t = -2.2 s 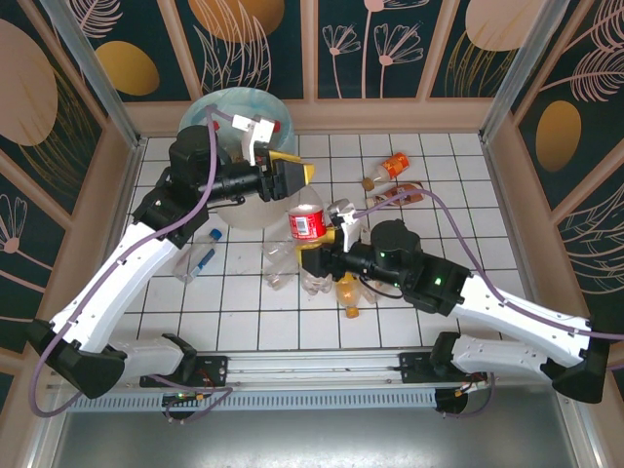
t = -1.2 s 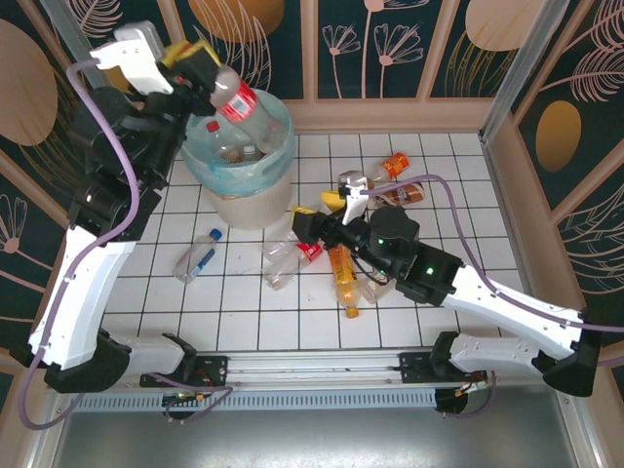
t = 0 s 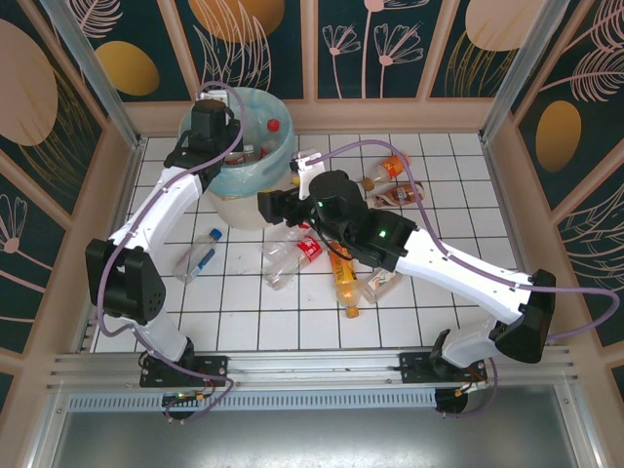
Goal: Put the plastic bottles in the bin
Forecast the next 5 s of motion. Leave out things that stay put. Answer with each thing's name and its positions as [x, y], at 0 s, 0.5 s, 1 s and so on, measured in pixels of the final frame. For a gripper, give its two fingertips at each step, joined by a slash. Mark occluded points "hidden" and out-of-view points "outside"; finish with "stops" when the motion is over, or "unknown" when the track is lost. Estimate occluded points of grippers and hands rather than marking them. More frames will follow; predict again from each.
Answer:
robot's left gripper: [220, 125]/[229, 124] [209, 115]/[232, 114] [211, 89]/[215, 89] [218, 117]/[221, 117] [223, 121]/[224, 121] [217, 97]/[228, 96] [216, 126]/[232, 131] [234, 208]/[248, 219] [227, 222]/[246, 234] [221, 219]/[242, 232] [220, 192]/[242, 205]
robot's right gripper: [264, 192]/[294, 181] [265, 191]/[296, 180] [265, 194]/[296, 183] [268, 197]/[299, 188] [268, 198]/[299, 188] [270, 197]/[301, 189] [280, 214]/[309, 215] [287, 247]/[314, 255] [285, 260]/[311, 271] [292, 271]/[310, 280] [293, 270]/[309, 276]

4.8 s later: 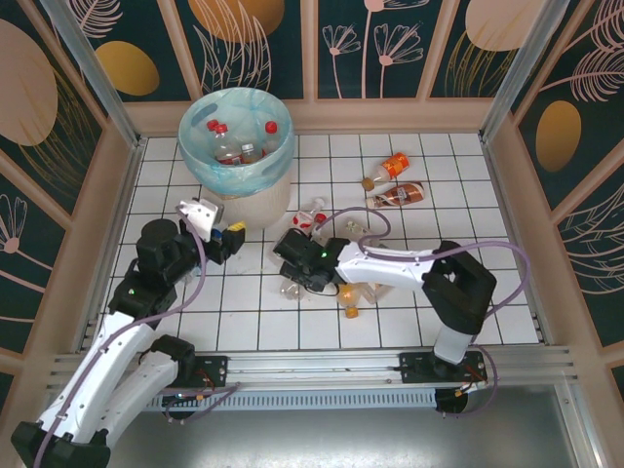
second clear cola bottle with red label: [303, 258] [313, 241] [327, 214] [316, 208] [311, 209] [296, 213] [280, 185] [264, 137] [249, 103] [243, 124] [251, 148]
robot's left gripper: [221, 210]/[242, 222] [225, 169]/[246, 182] [257, 137]/[272, 148] [277, 127]/[287, 144] [277, 133]/[284, 156] [283, 142]/[285, 159] [286, 155]/[286, 162] [274, 130]/[276, 136] [193, 27]/[203, 27] [218, 72]/[227, 71] [243, 120]/[250, 120]
robot's right gripper: [291, 269]/[307, 277] [298, 260]/[314, 264] [318, 237]/[330, 232] [308, 234]/[318, 224] [306, 236]/[315, 226] [290, 247]/[298, 237] [288, 247]/[295, 236] [288, 239]/[309, 219] [269, 202]/[296, 186] [275, 203]/[302, 188] [283, 201]/[310, 189]

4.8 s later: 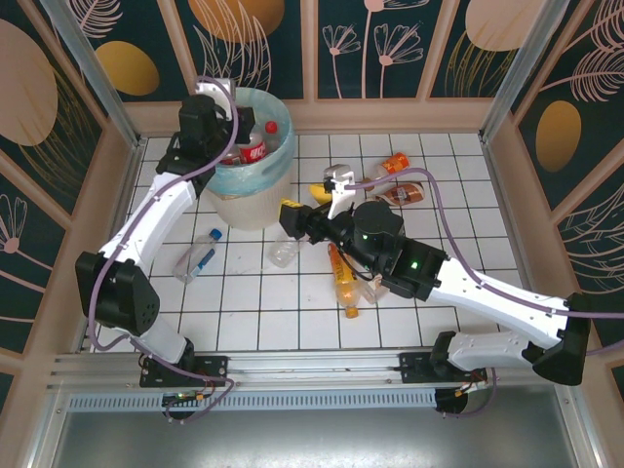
robot's left gripper: [237, 108]/[246, 108] [245, 121]/[253, 122] [248, 118]/[256, 119] [249, 116]/[265, 117] [249, 91]/[258, 91] [258, 122]/[262, 122] [256, 101]/[266, 100] [196, 111]/[218, 113] [167, 202]/[189, 198] [180, 226]/[202, 222] [179, 226]/[201, 223]
robot's right gripper: [283, 200]/[310, 189] [280, 203]/[307, 192] [279, 206]/[307, 195] [281, 204]/[309, 194] [283, 203]/[310, 193] [284, 205]/[311, 195] [283, 208]/[310, 198] [274, 210]/[301, 205] [263, 240]/[292, 241] [278, 240]/[309, 249] [282, 242]/[308, 251]

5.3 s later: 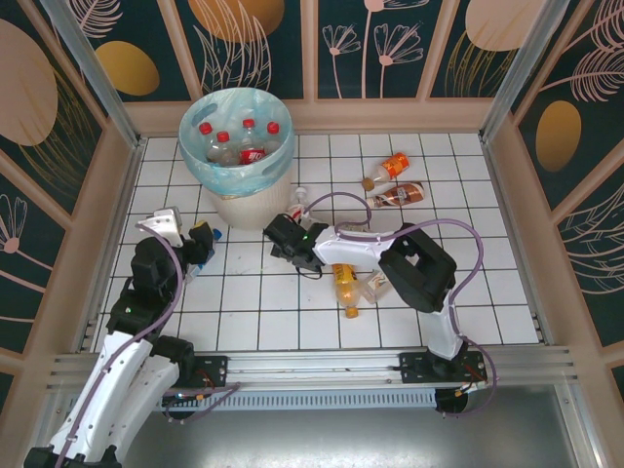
water bottle with white cap: [293, 225] [297, 225] [300, 230] [305, 230] [315, 222] [315, 217] [303, 221] [300, 219] [297, 214] [271, 160] [235, 96]
robot's left gripper: [179, 225]/[202, 222] [183, 224]/[205, 221] [177, 203]/[201, 200] [178, 178]/[202, 176] [202, 154]/[223, 153] [269, 161]/[283, 162] [283, 170]/[291, 172] [283, 172]/[292, 174] [283, 166]/[285, 166] [236, 115]/[241, 115] [184, 51]/[193, 50]
robot's right gripper: [284, 247]/[310, 256] [288, 250]/[308, 257] [287, 253]/[307, 260] [299, 266]/[318, 271] [309, 263]/[326, 265] [308, 256]/[322, 251] [297, 261]/[310, 254] [296, 261]/[308, 253] [292, 256]/[311, 246] [302, 233]/[326, 224] [305, 227]/[330, 218]

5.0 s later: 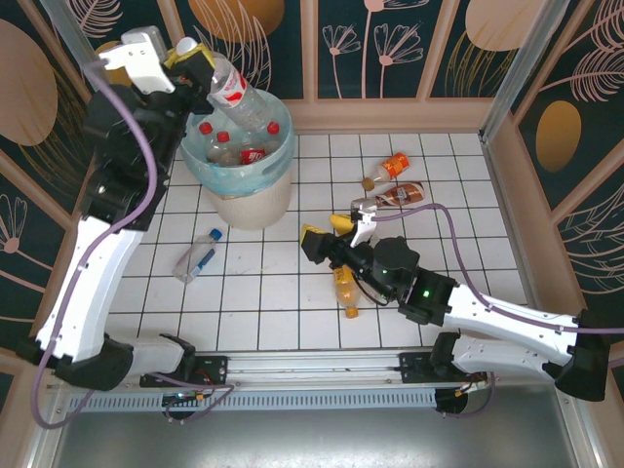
clear cola bottle with red label: [227, 156] hidden hidden hidden hidden [214, 158] stops
second clear cola bottle with red label: [252, 151] [248, 151] [244, 151] stops
water bottle with white cap: [232, 92] [240, 115] [249, 139] [253, 150] stops
robot's left gripper: [187, 49]/[195, 48] [198, 46]/[206, 46] [241, 119]/[248, 119] [243, 130]/[249, 130] [239, 126]/[252, 127] [231, 68]/[235, 68] [251, 118]/[252, 118] [250, 122]/[251, 122] [218, 89]/[238, 88] [158, 189]/[186, 182] [170, 230]/[200, 221]
robot's right gripper: [305, 227]/[330, 218] [294, 220]/[320, 211] [303, 214]/[328, 210] [305, 214]/[329, 212] [302, 217]/[326, 215] [299, 219]/[324, 217] [298, 220]/[322, 218] [297, 222]/[321, 220] [292, 213]/[319, 210] [239, 264]/[262, 250] [282, 254]/[305, 246]

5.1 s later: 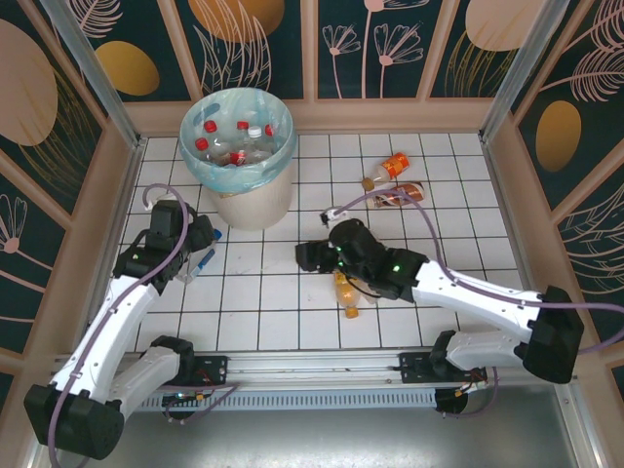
clear bottle with blue cap: [197, 256] [199, 254] [205, 250] [212, 246] [193, 233] [149, 168] [173, 93] hidden hidden hidden hidden
robot's left gripper: [172, 234]/[201, 224] [178, 249]/[210, 239] [186, 249]/[219, 244] [198, 251]/[220, 250] [190, 241]/[208, 238] [140, 200]/[158, 192] [162, 96]/[181, 92] [193, 124]/[221, 121] [190, 121]/[216, 118] [217, 99]/[245, 102] [322, 165]/[342, 183]
robot's right gripper: [299, 249]/[322, 244] [308, 262]/[333, 258] [306, 262]/[332, 258] [303, 261]/[328, 257] [302, 261]/[327, 256] [298, 256]/[323, 251] [293, 250]/[318, 245] [293, 249]/[318, 244] [290, 250]/[315, 246] [306, 242]/[332, 238] [372, 239]/[397, 246]

